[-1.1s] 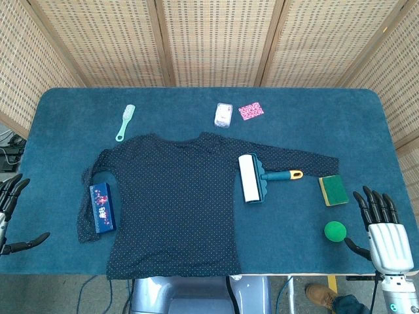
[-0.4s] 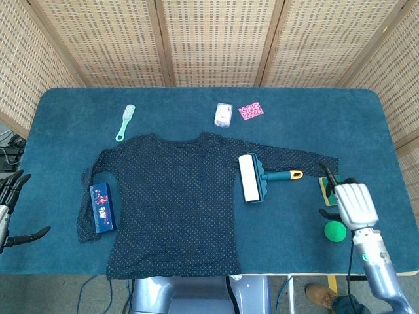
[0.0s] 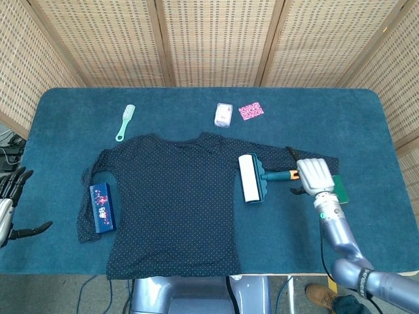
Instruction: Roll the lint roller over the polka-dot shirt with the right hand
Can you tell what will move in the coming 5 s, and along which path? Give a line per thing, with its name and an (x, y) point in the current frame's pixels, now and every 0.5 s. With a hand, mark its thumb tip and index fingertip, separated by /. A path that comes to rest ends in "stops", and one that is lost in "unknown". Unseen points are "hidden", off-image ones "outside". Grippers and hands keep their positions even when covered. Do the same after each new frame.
teal lint roller: (263, 177) (263, 177) (263, 177) (263, 177) (263, 173) (252, 166) (237, 174) (228, 182) (214, 192) (197, 204) (195, 207)
right robot hand: (290, 190)/(287, 147) (272, 183)/(272, 158) (269, 181)/(270, 162) (268, 180)/(270, 167) (268, 175)/(269, 166) (253, 167)/(254, 156) (239, 175)/(235, 164) (232, 181)/(226, 170) (219, 189)/(210, 180) (203, 200)/(192, 194) (204, 201)/(192, 197)

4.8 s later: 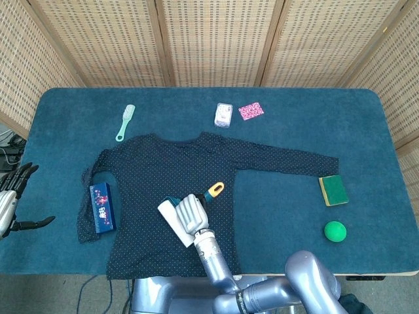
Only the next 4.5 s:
teal lint roller: (186, 214) (209, 196) (233, 182) (207, 201) (198, 209) (217, 198) (239, 187) stops
left robot hand: (55, 217)/(39, 166) (55, 217)/(39, 166) (57, 217)/(41, 166) (57, 216)/(41, 166) (57, 216)/(41, 166) (57, 216)/(42, 166) (59, 217)/(43, 166) (59, 219)/(44, 167) (57, 223)/(42, 171) (56, 226)/(40, 173)
right robot hand: (194, 207)/(183, 203) (218, 190)/(206, 186) (242, 176)/(230, 173) (218, 196)/(205, 193) (209, 204)/(197, 201) (228, 194)/(217, 189) (249, 182)/(237, 172) (255, 181)/(245, 155) (286, 192)/(282, 151) (321, 209)/(315, 164)

